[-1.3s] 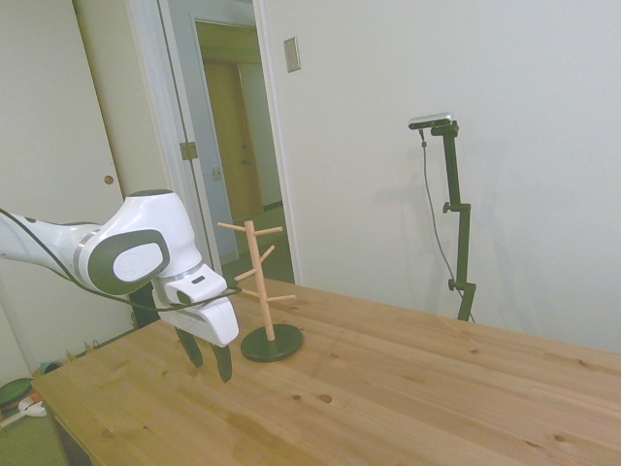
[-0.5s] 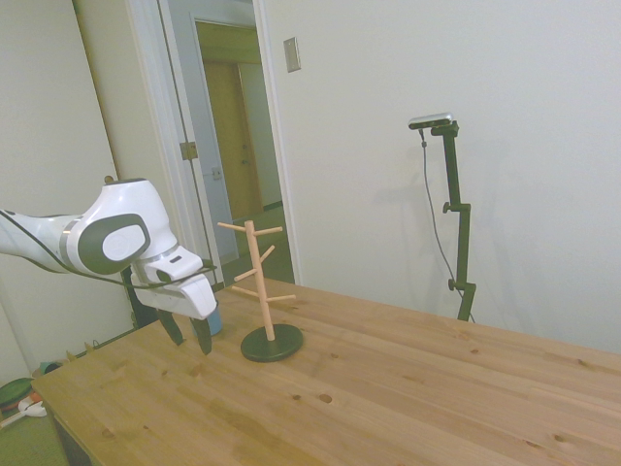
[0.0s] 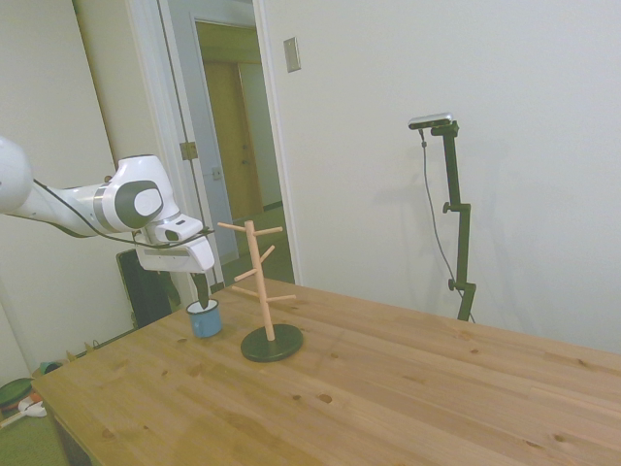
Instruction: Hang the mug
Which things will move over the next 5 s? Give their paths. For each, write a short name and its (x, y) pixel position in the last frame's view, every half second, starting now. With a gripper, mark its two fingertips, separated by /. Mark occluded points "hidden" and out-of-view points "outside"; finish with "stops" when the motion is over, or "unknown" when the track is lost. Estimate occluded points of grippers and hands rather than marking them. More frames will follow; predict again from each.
blue mug: (205, 318) (205, 318) (205, 318) (205, 318) (205, 318) (205, 318) (204, 318) (200, 317) (198, 319) (195, 308) (191, 279)
gripper: (204, 302)/(179, 300) (199, 295)/(175, 295) (200, 300)/(177, 301) (199, 304)/(177, 305) (199, 306)/(177, 307) (200, 308)/(179, 310) (198, 311)/(179, 313) (192, 313)/(180, 314) (187, 315)/(186, 316) (186, 310)/(186, 310) (179, 273)/(179, 273)

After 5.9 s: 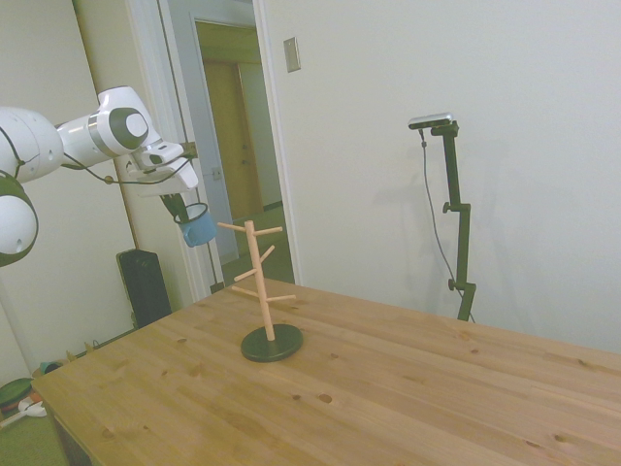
blue mug: (196, 225) (204, 217) (213, 209) (217, 208) (220, 209) (224, 210) (227, 213) (234, 214) (239, 219) (241, 224) (236, 236)
gripper: (187, 221)/(187, 221) (194, 209)/(194, 209) (202, 205)/(202, 205) (209, 202)/(209, 202) (209, 206)/(209, 206) (213, 207)/(213, 207) (216, 209)/(216, 209) (224, 209)/(224, 209) (229, 215)/(229, 215) (231, 215)/(231, 215) (234, 215)/(230, 214)

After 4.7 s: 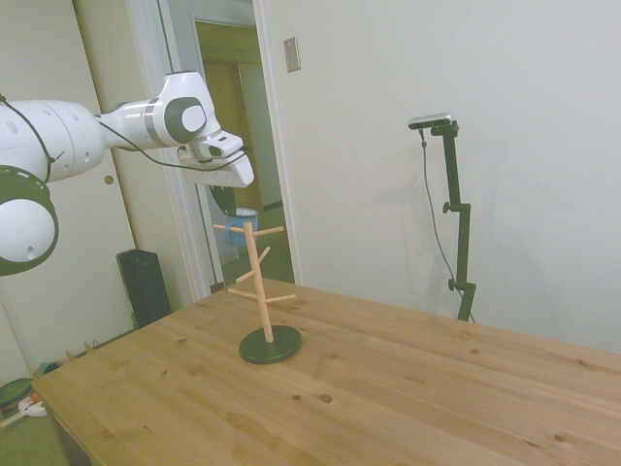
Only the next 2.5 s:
blue mug: (241, 227) (233, 242) (227, 253) stops
gripper: (232, 215)/(232, 215) (237, 215)/(229, 214) (237, 211)/(218, 208) (208, 222)/(184, 220) (185, 242)/(161, 241) (172, 275)/(148, 270)

